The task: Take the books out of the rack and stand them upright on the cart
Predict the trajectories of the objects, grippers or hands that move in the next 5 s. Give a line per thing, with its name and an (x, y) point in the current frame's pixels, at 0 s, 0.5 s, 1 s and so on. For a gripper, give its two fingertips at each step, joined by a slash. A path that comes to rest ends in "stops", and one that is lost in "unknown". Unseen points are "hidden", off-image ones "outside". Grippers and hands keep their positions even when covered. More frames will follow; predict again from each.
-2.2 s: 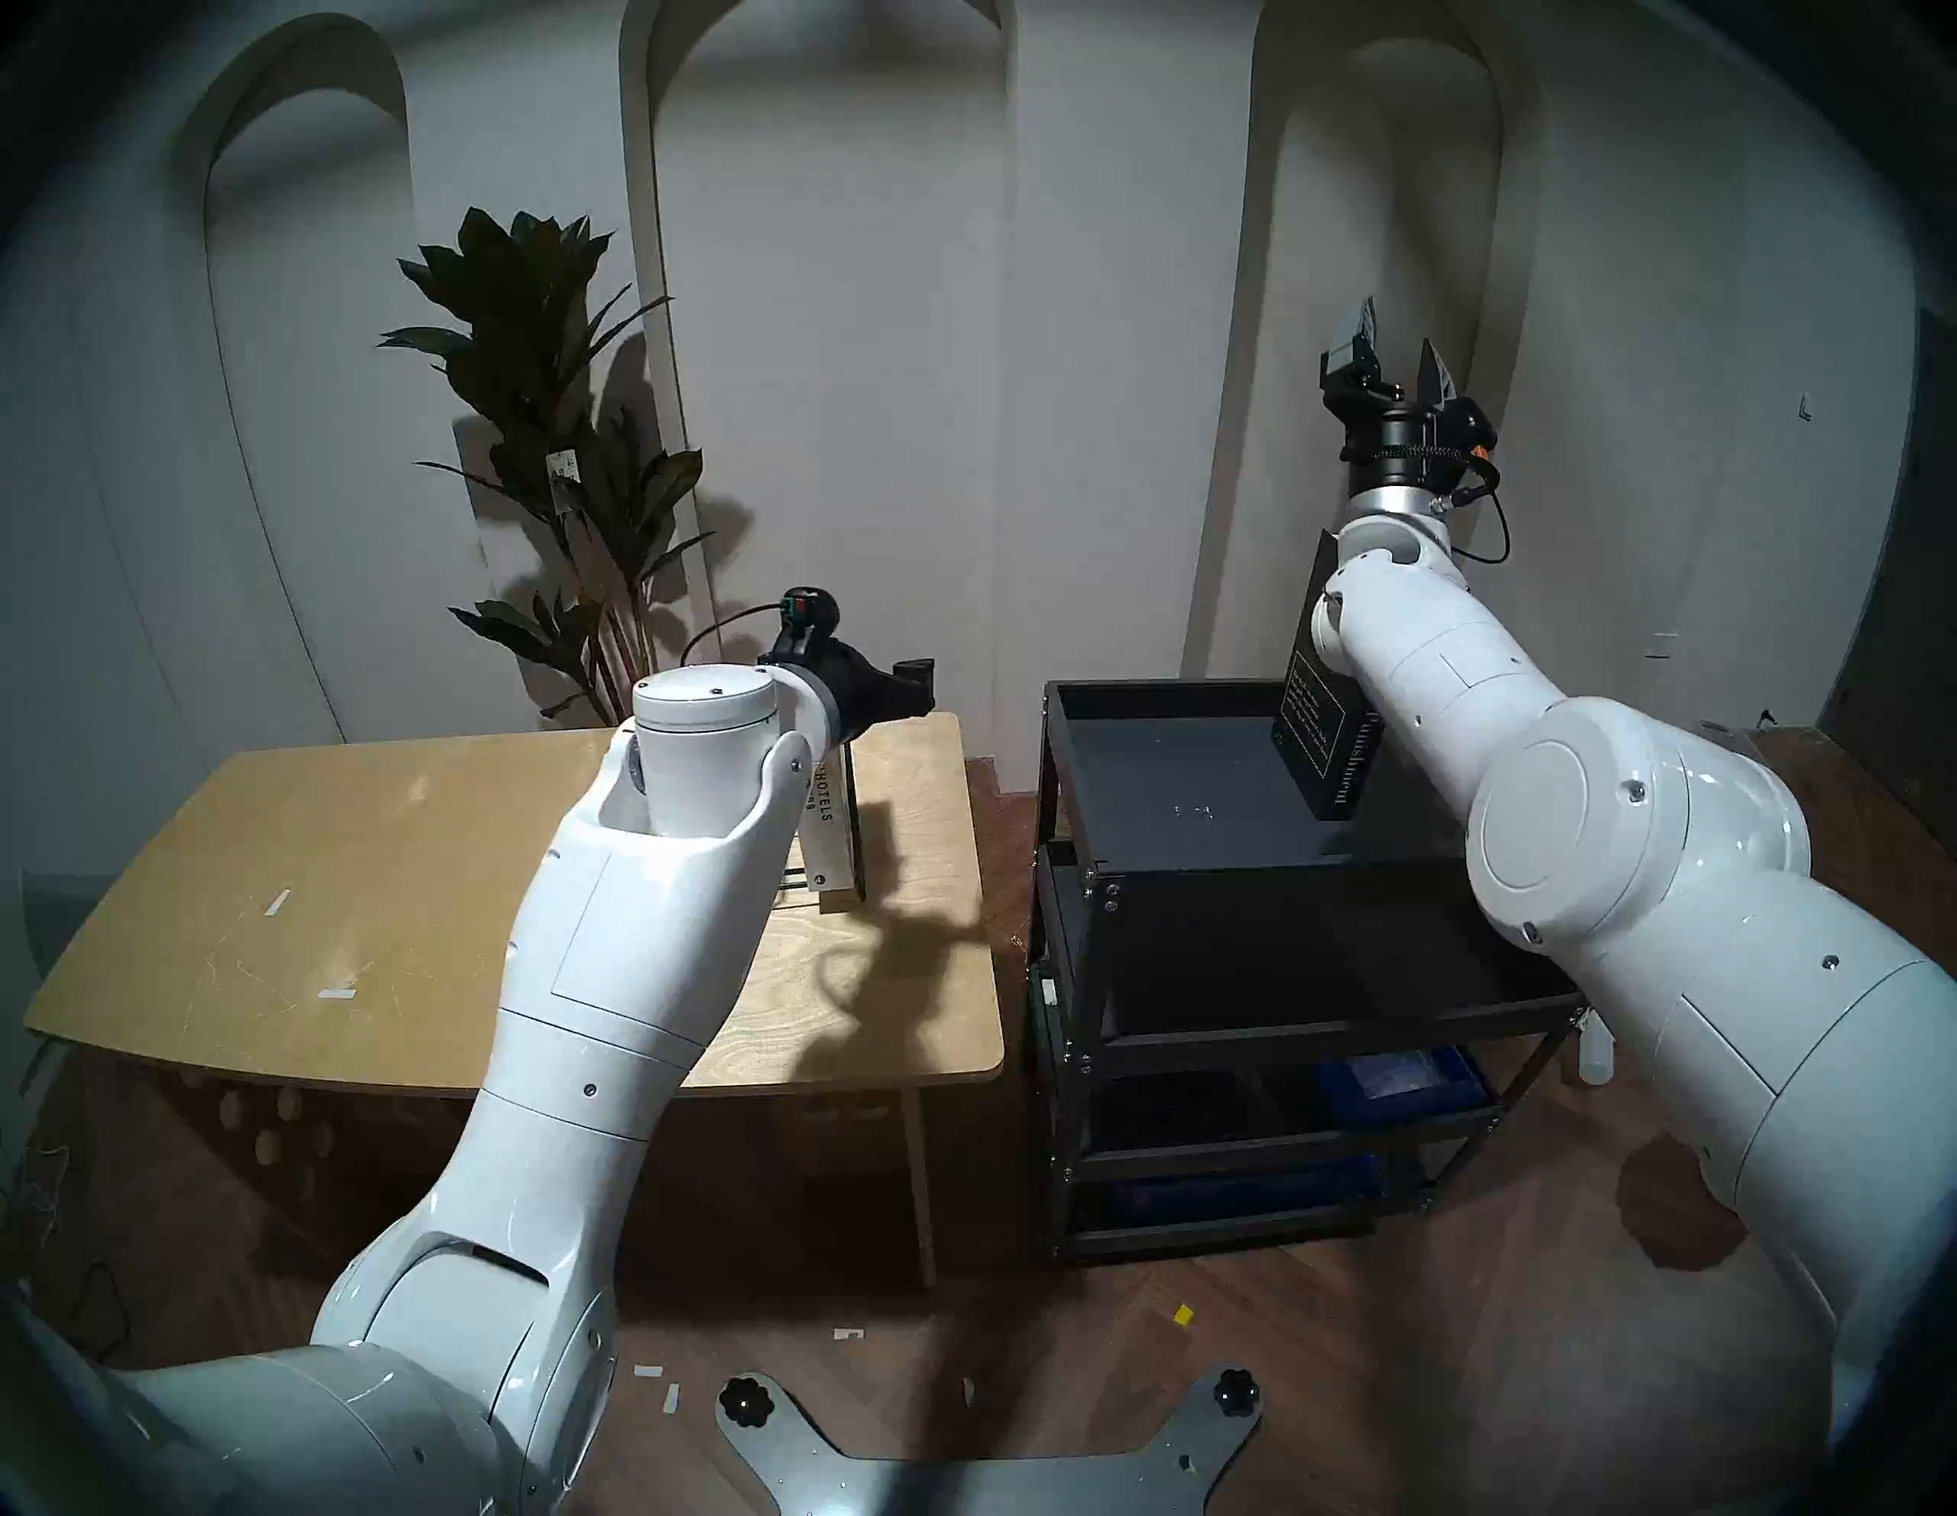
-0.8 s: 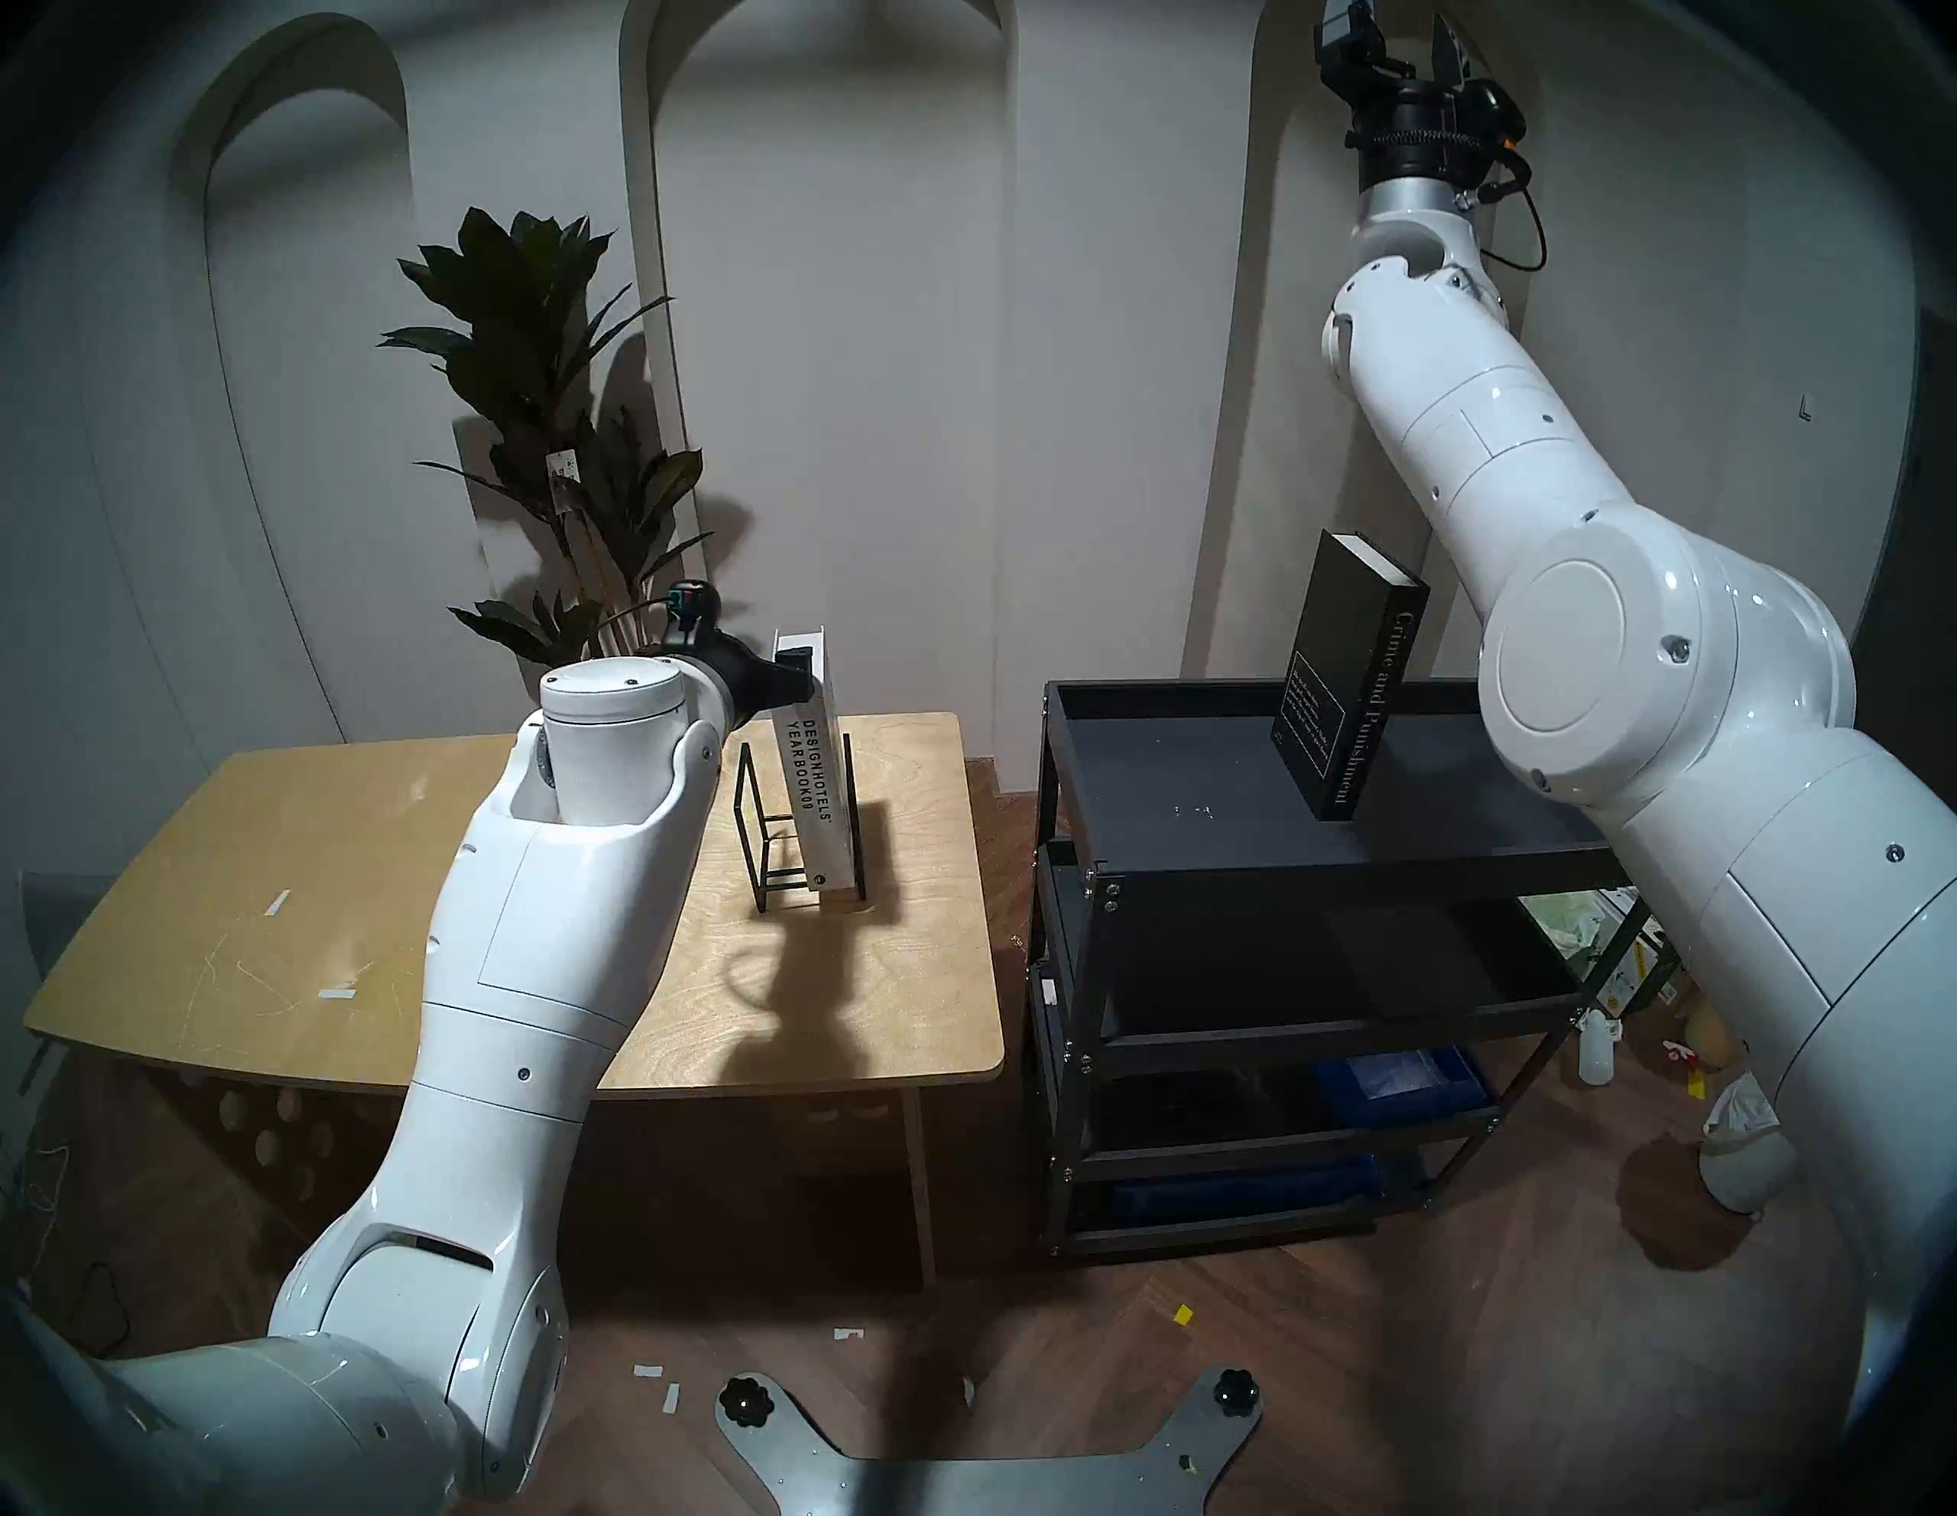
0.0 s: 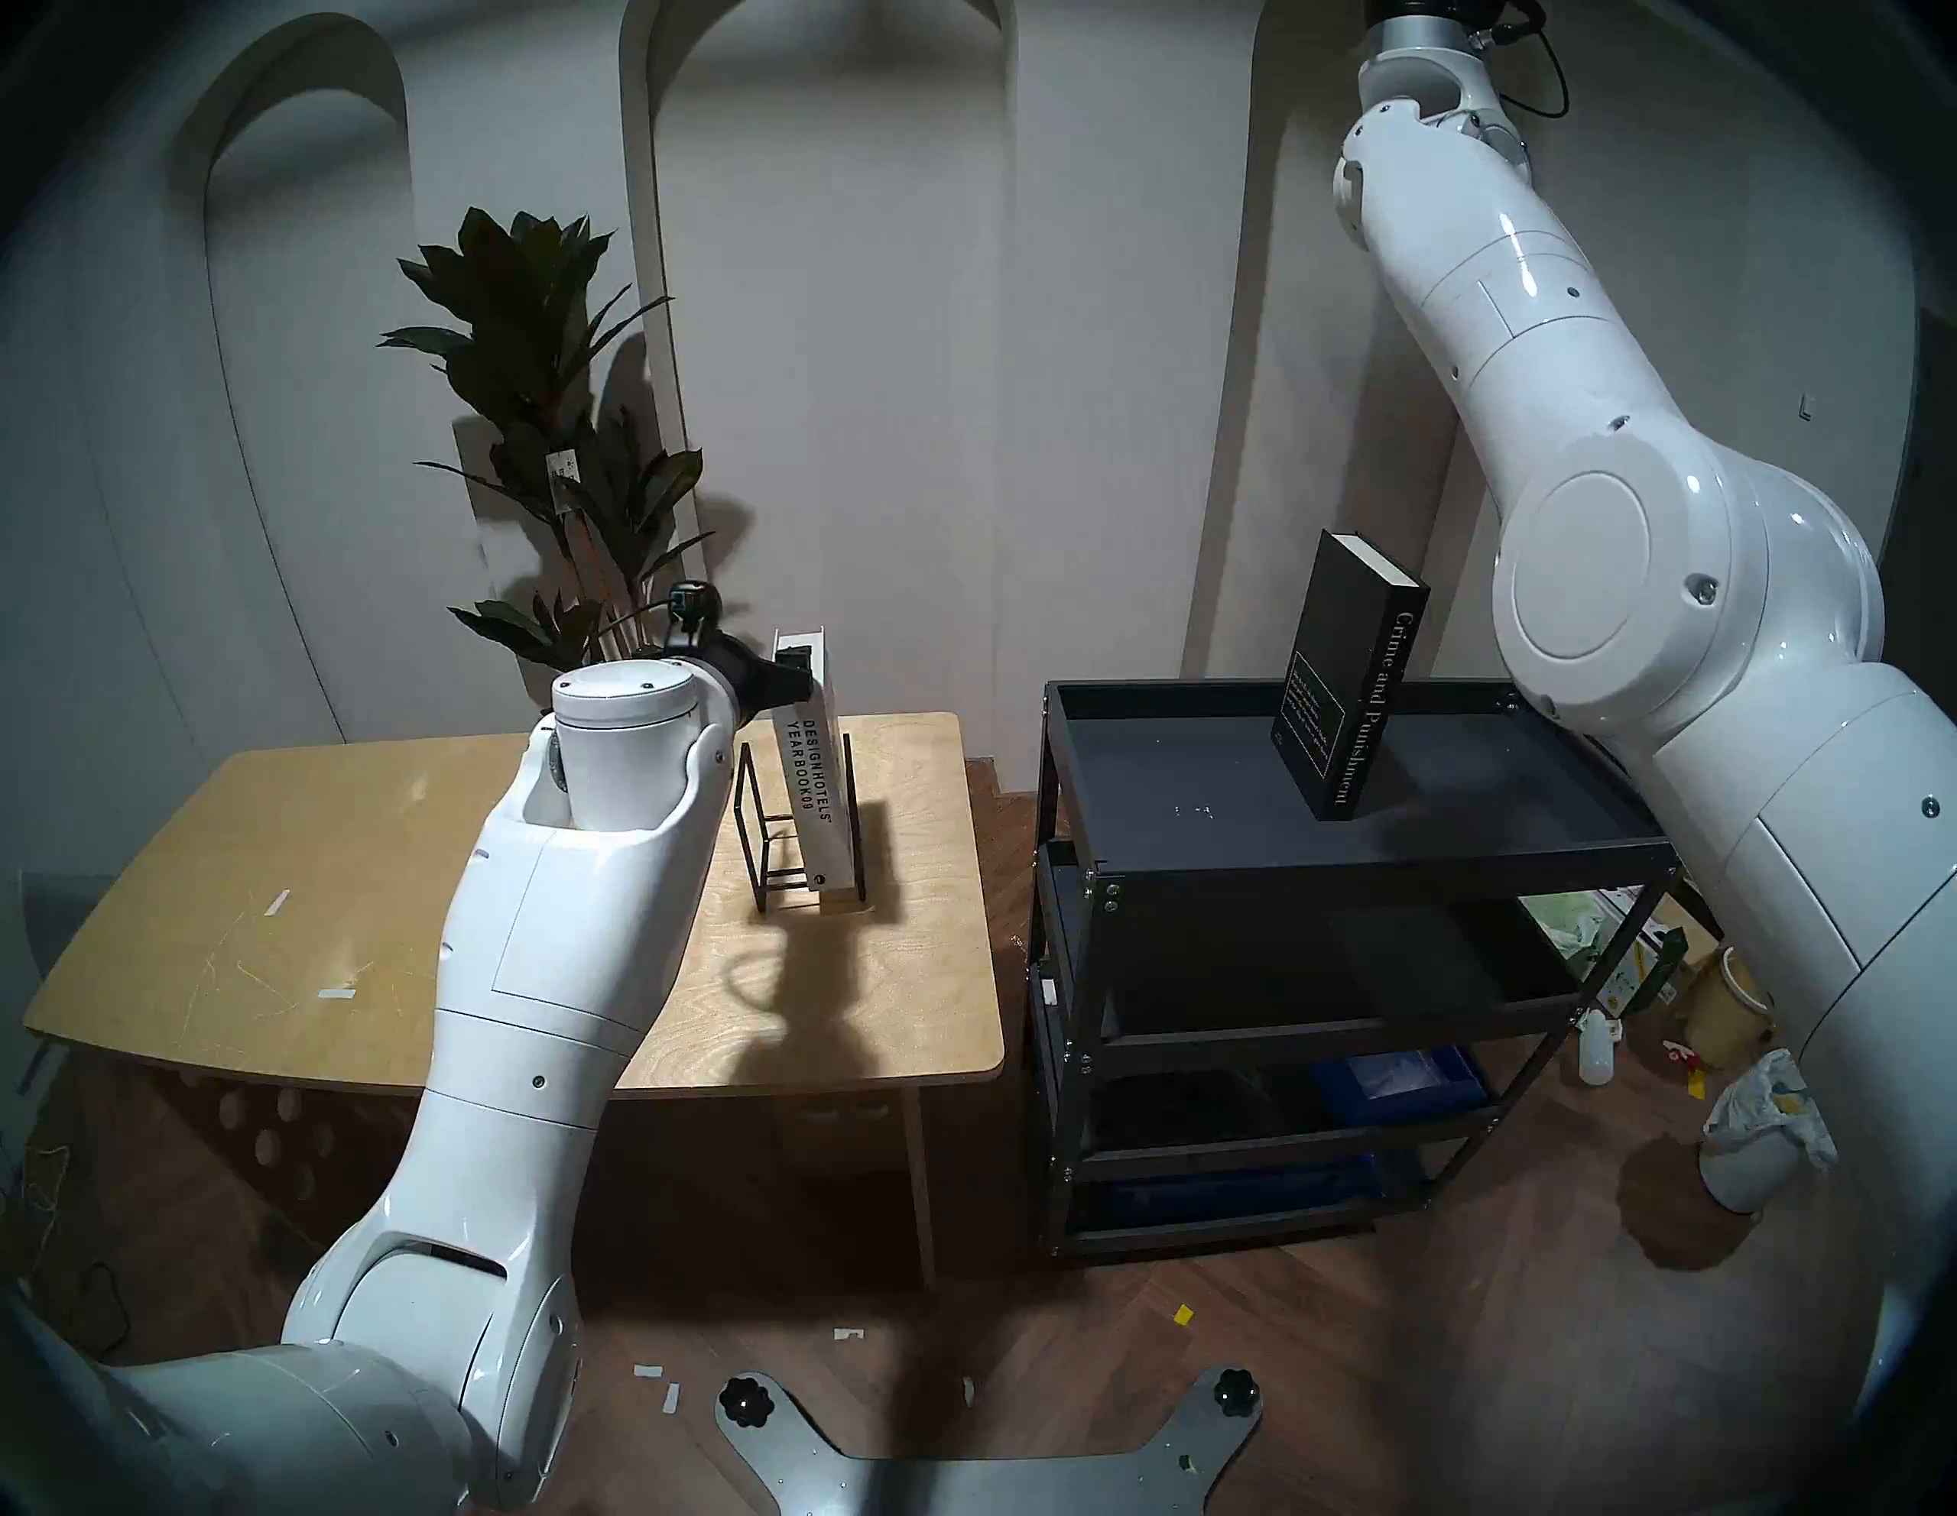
robot's left gripper: (692, 650)/(780, 652) (687, 649)/(775, 649) (682, 652)/(770, 651) (678, 659)/(767, 657) (673, 663)/(762, 660) (671, 645)/(762, 640) (694, 623)/(787, 617) (732, 615)/(827, 610) (760, 630)/(855, 626) (758, 649)/(853, 644) (746, 671)/(840, 666)
robot's right gripper: outside outside outside (1364, 4)/outside (1359, 36)/outside (1333, 147)/(1255, 114) (1301, 271)/(1226, 244) (1268, 321)/(1193, 298) (1239, 365)/(1164, 346) (1216, 405)/(1140, 390) (1193, 428)/(1117, 416)

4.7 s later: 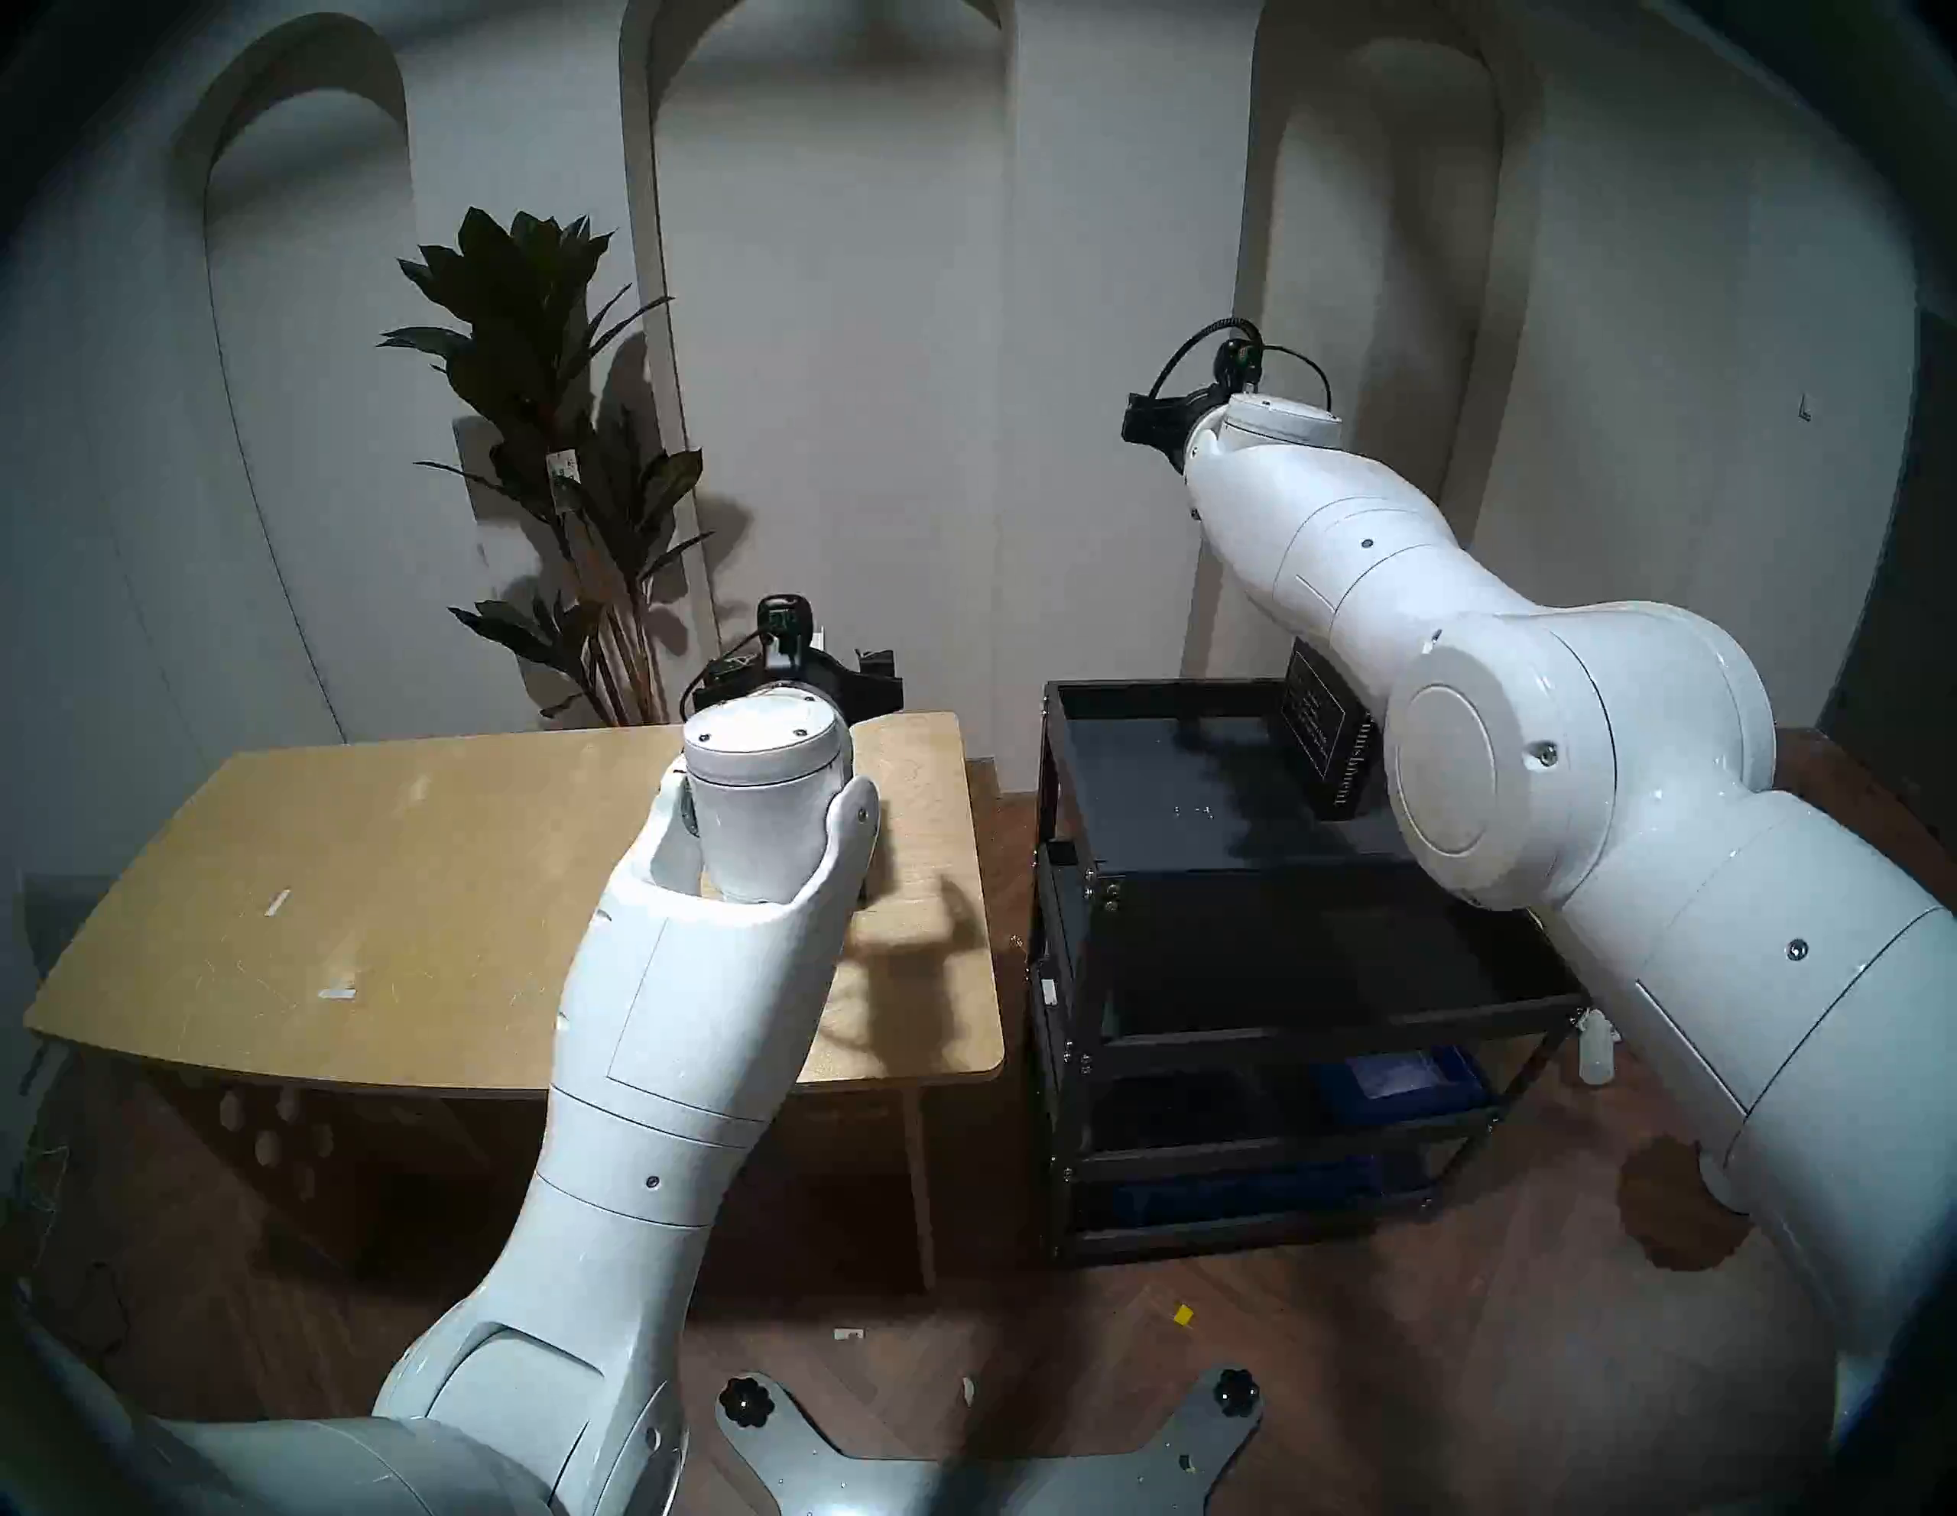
robot's left gripper: (754, 656)/(849, 651) (738, 681)/(832, 675) (716, 702)/(810, 694) (707, 719)/(801, 708) (732, 728)/(825, 717) (752, 729)/(846, 718) (748, 728)/(842, 715) (720, 737)/(812, 722) (703, 742)/(794, 725) (705, 739)/(795, 721) (718, 737)/(806, 719)
robot's right gripper: (1208, 416)/(1132, 402) (1185, 427)/(1108, 416) (1169, 418)/(1090, 411) (1161, 431)/(1081, 427) (1167, 449)/(1087, 448) (1176, 466)/(1095, 468) (1181, 470)/(1099, 475) (1168, 463)/(1085, 470) (1148, 458)/(1063, 466) (1128, 444)/(1041, 452) (1109, 419)/(1019, 428)

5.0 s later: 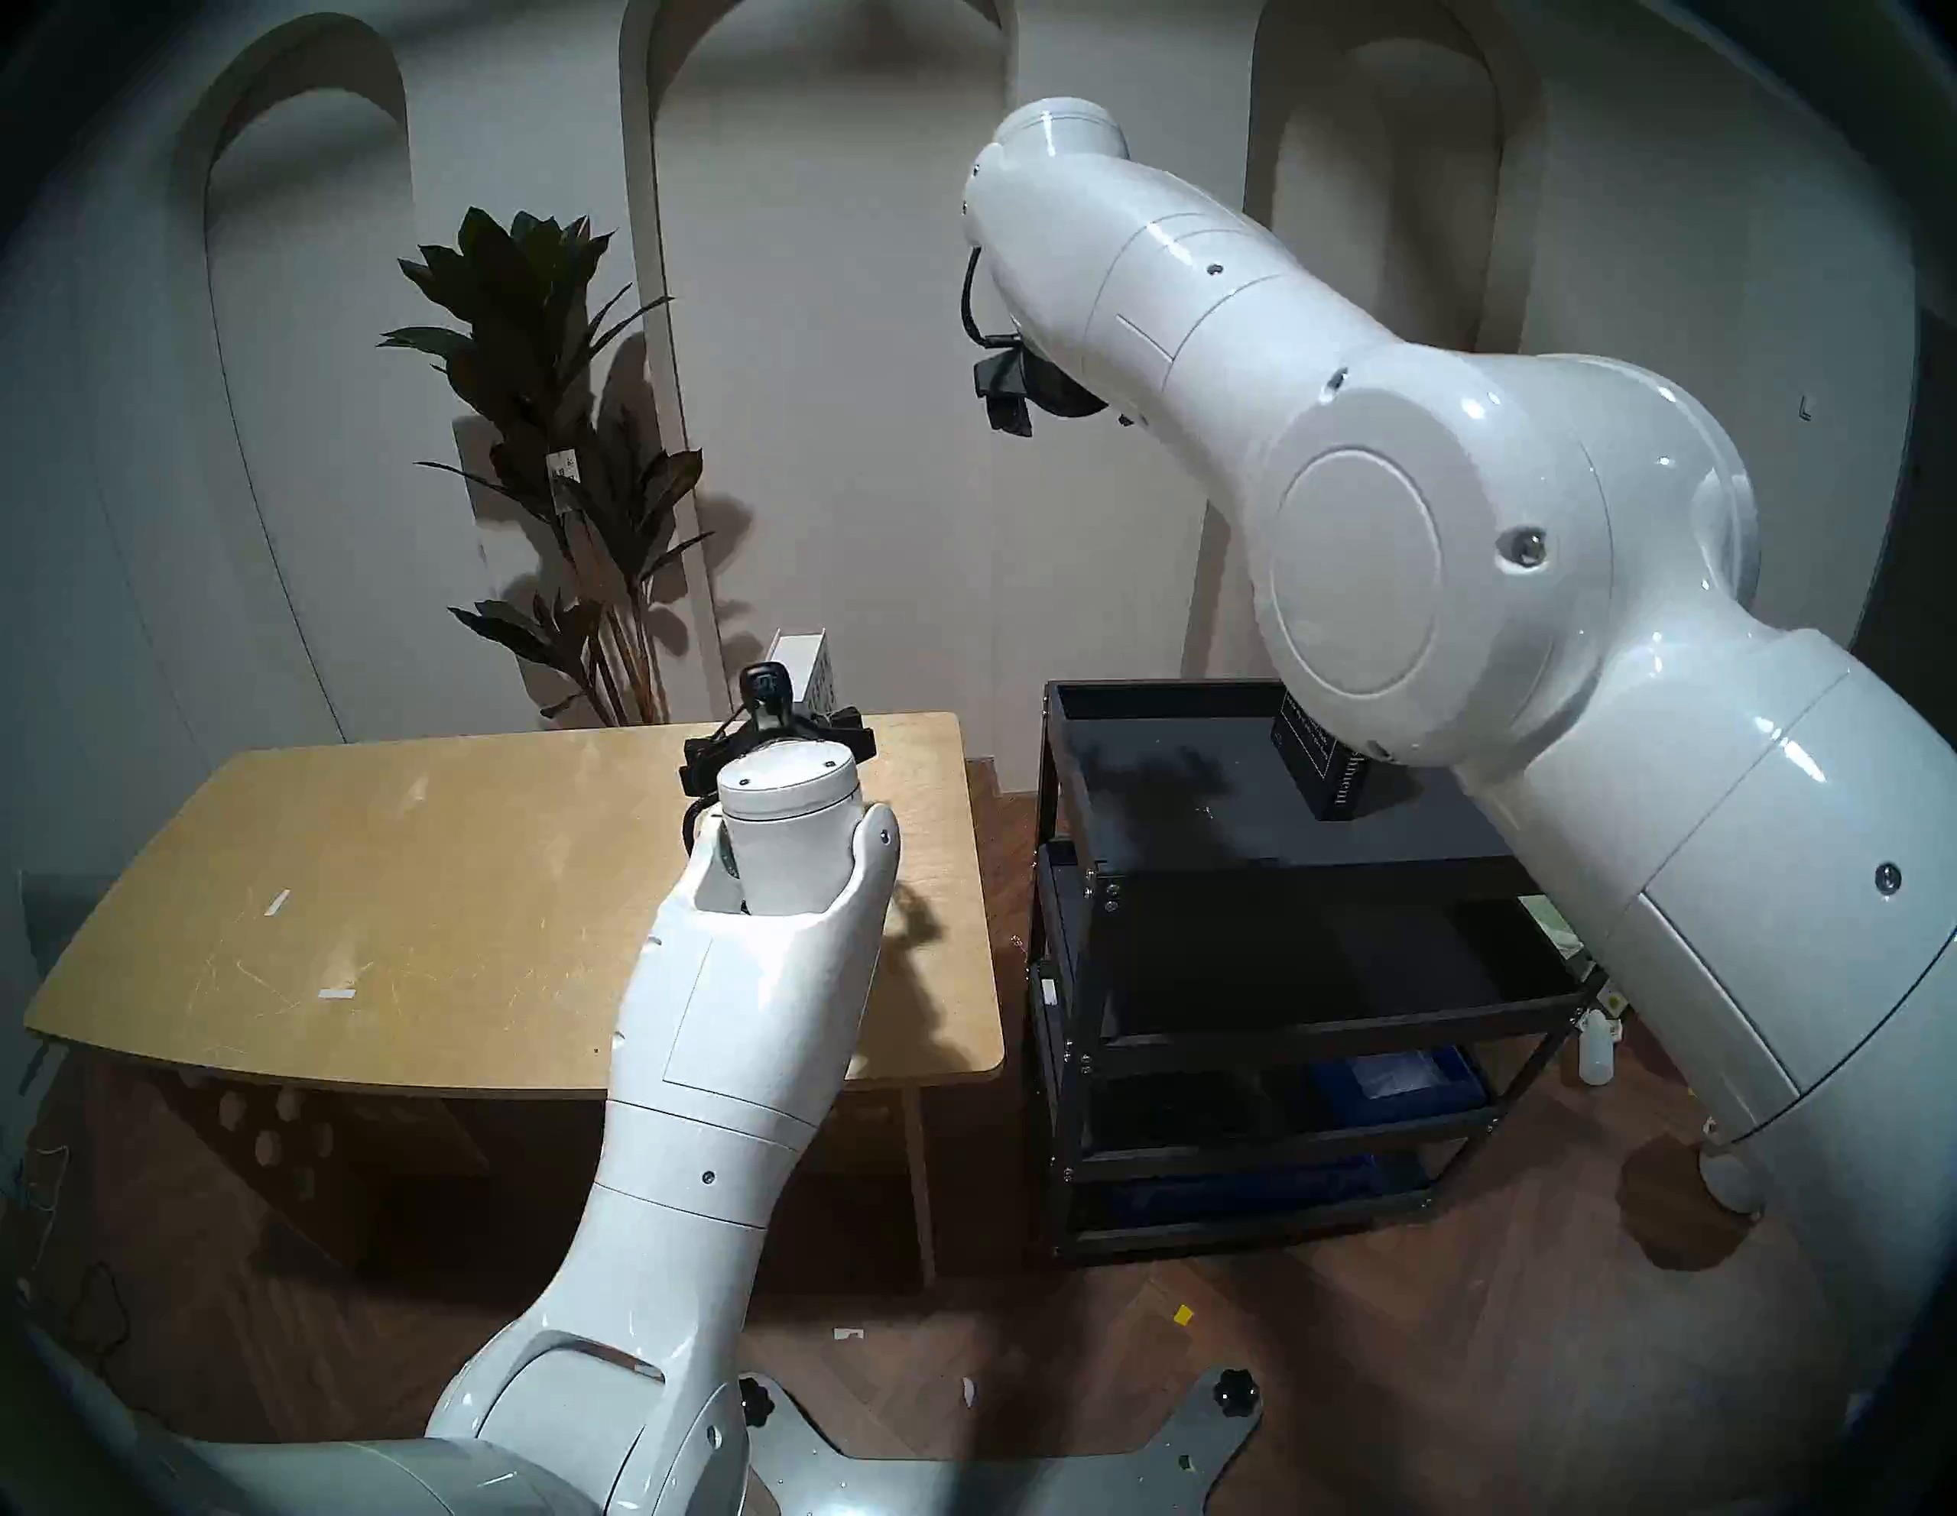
white book: (810, 758) (805, 758) (799, 758) (794, 757) (790, 750) (774, 715) (753, 657) (741, 607) (740, 584) (738, 568) (724, 564)
robot's left gripper: (718, 737)/(806, 719) (722, 739)/(809, 721) (725, 738)/(808, 720) (744, 728)/(779, 720) (743, 721)/(777, 713) (726, 688)/(760, 679) (700, 629)/(735, 620) (688, 584)/(724, 574) (689, 557)/(726, 548) (681, 545)/(717, 536) (659, 536)/(695, 527)
robot's right gripper: (1109, 419)/(1019, 428) (1095, 379)/(1001, 387) (1084, 344)/(987, 352) (1072, 314)/(972, 321) (1059, 284)/(957, 291) (1046, 261)/(941, 267) (1036, 259)/(929, 265) (1032, 318)/(927, 325) (1045, 397)/(946, 402) (1093, 401)/(995, 398) (1134, 414)/(1038, 405)

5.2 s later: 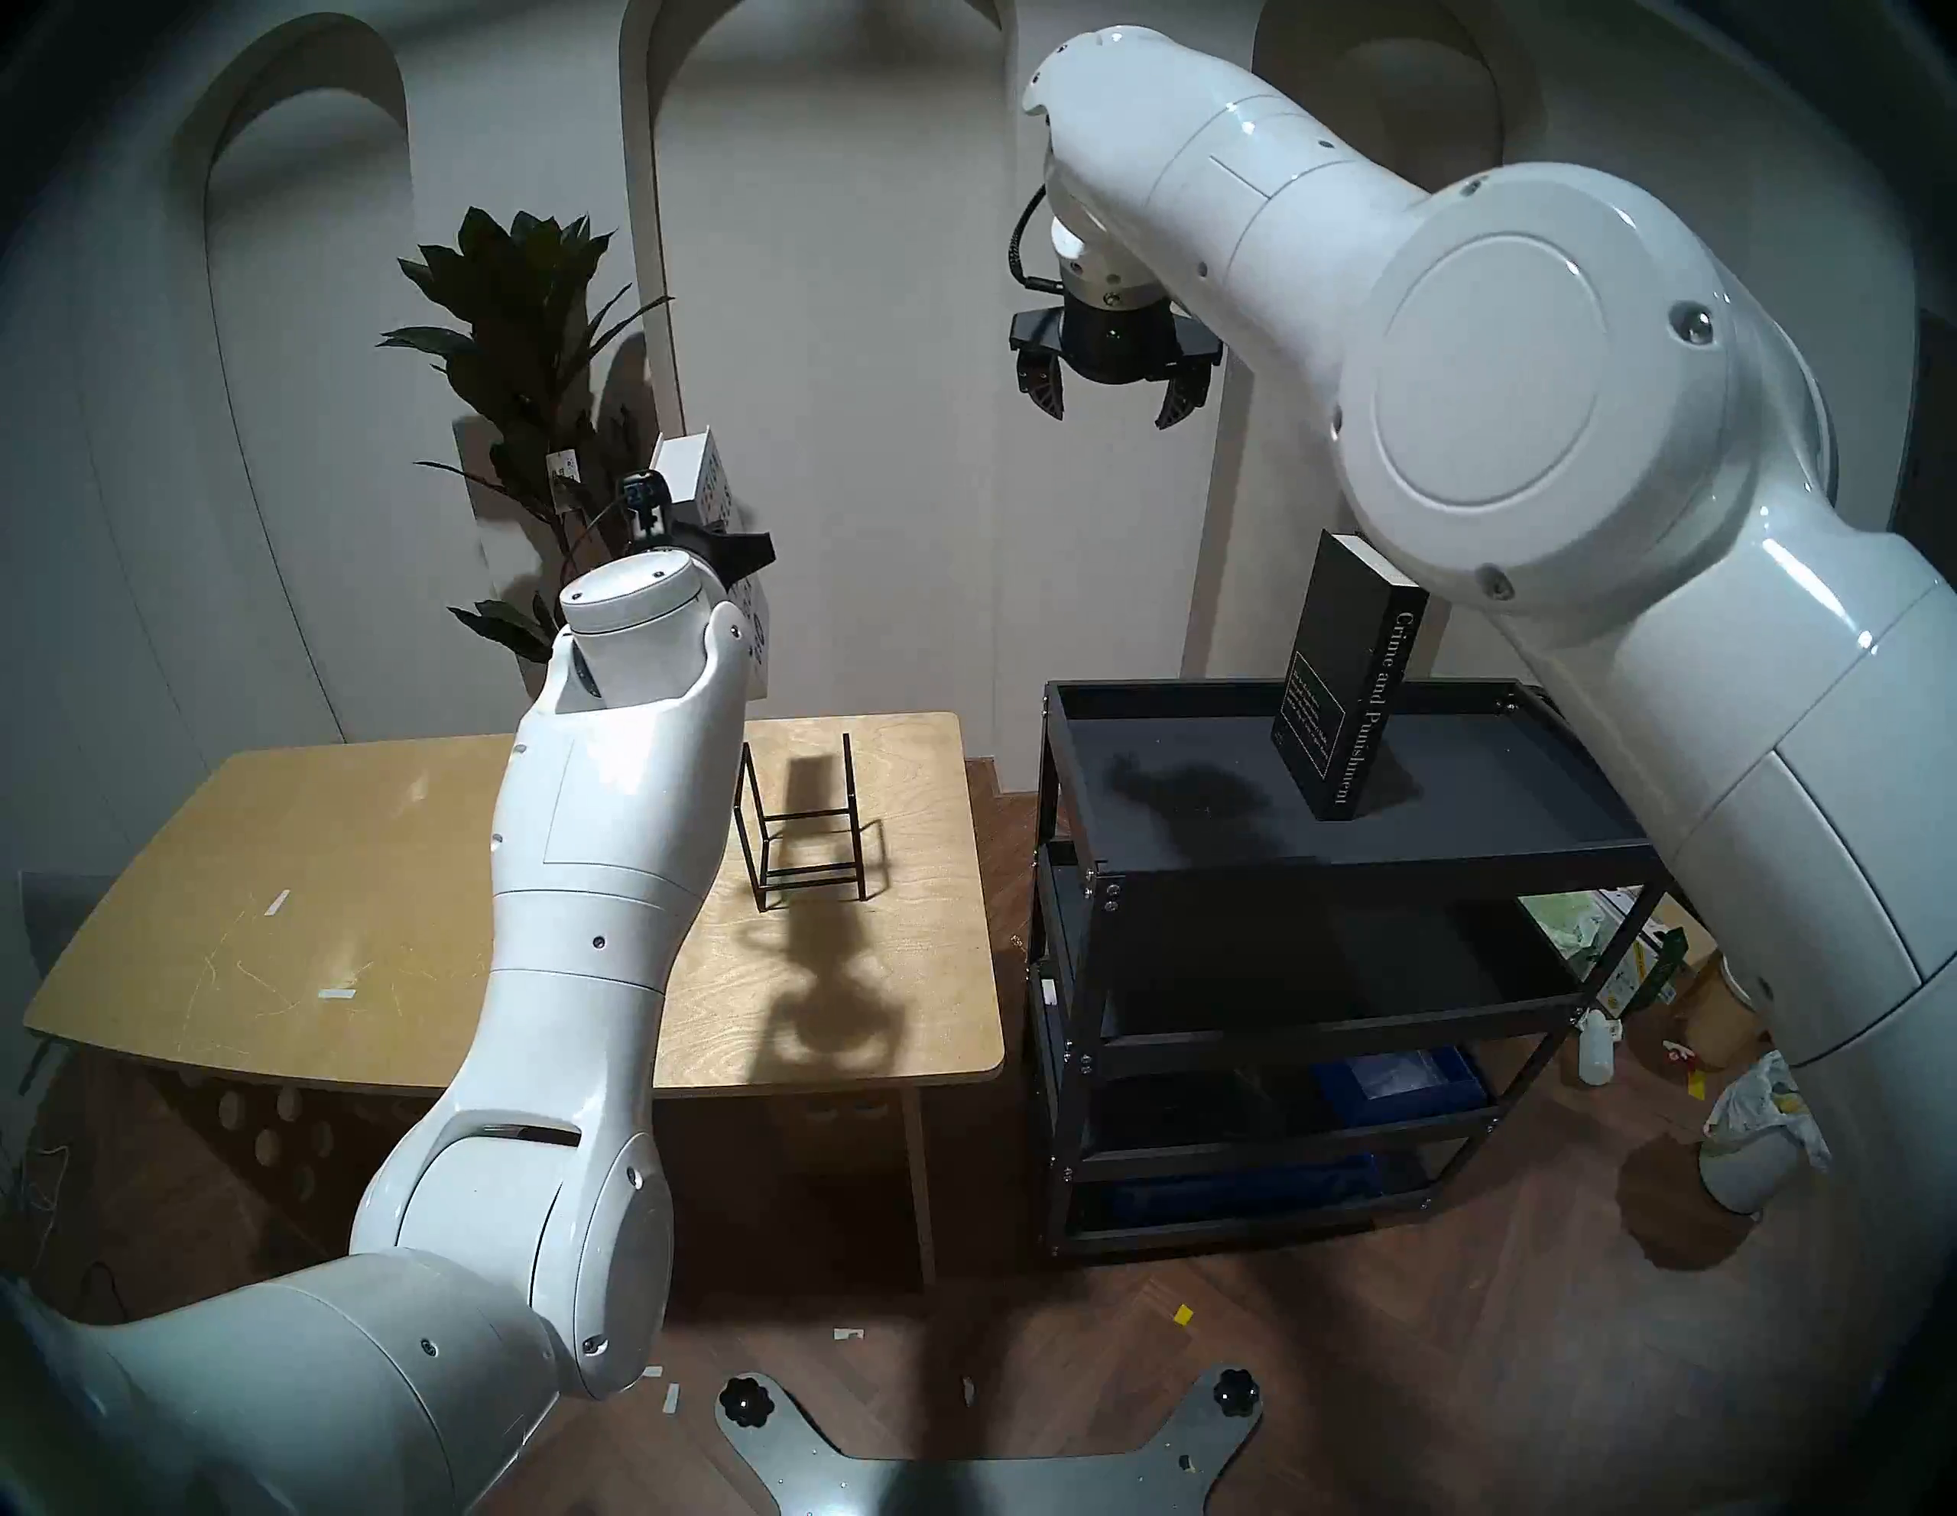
white book: (719, 562) (729, 561) (749, 552) (758, 548) (756, 554) (771, 562) (791, 570) (797, 564) (788, 557) (791, 534) (805, 525)
robot's left gripper: (657, 539)/(692, 530) (670, 537)/(705, 529) (695, 525)/(730, 518) (705, 520)/(741, 514) (696, 524)/(731, 518) (720, 530)/(755, 526) (739, 540)/(773, 536) (748, 530)/(782, 527) (735, 525)/(769, 522) (737, 498)/(771, 496) (754, 479)/(788, 477)
robot's right gripper: (1147, 426)/(1053, 416) (1171, 539)/(1083, 528) (1184, 619)/(1100, 609) (1144, 618)/(1059, 611) (1116, 614)/(1031, 610) (1126, 610)/(1042, 605) (1123, 627)/(1041, 616) (1079, 602)/(1000, 581) (1061, 592)/(987, 562) (1018, 618)/(946, 586) (995, 636)/(922, 613)

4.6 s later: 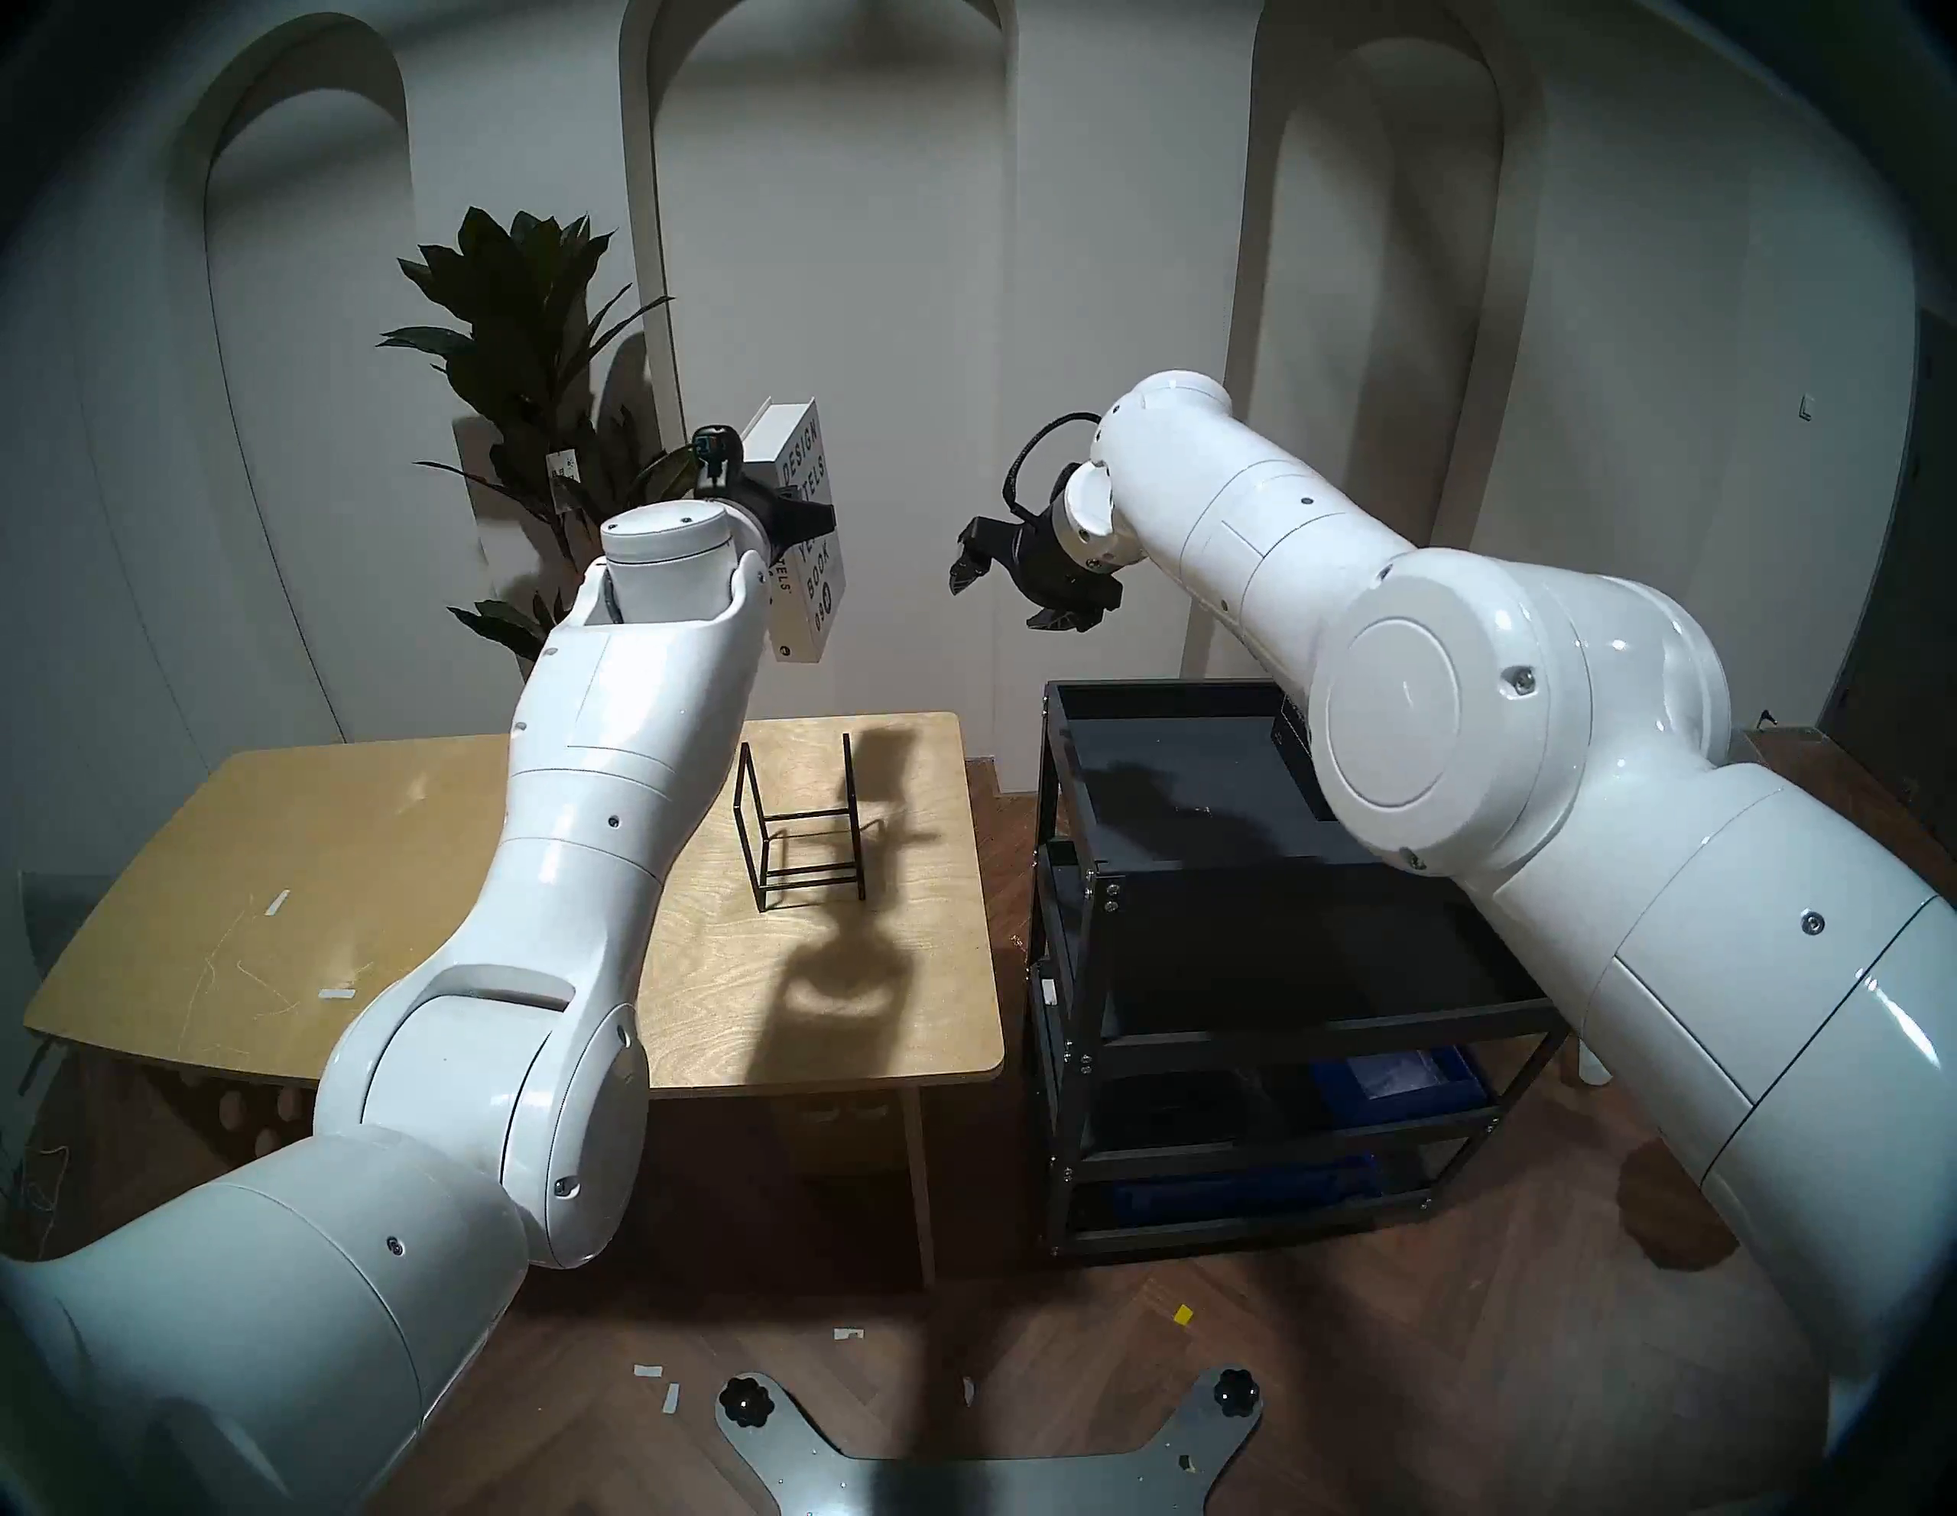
white book: (792, 529) (809, 524) (826, 520) (816, 513) (832, 510) (841, 507) (839, 511) (833, 510) (818, 510) (790, 529) (762, 548)
robot's left gripper: (741, 492)/(775, 489) (758, 477)/(793, 475) (776, 480)/(810, 478) (766, 471)/(800, 468) (785, 467)/(819, 465) (797, 465)/(831, 463) (801, 468)/(835, 466) (788, 460)/(821, 455) (771, 453)/(803, 445) (727, 496)/(757, 482) (673, 516)/(698, 495)
robot's right gripper: (1014, 623)/(943, 592) (987, 632)/(913, 611) (973, 627)/(899, 617) (977, 646)/(904, 651) (982, 630)/(912, 648) (990, 603)/(926, 634) (980, 579)/(923, 623) (953, 583)/(909, 642) (898, 590)/(876, 664) (877, 591)/(878, 672) (888, 578)/(901, 661)

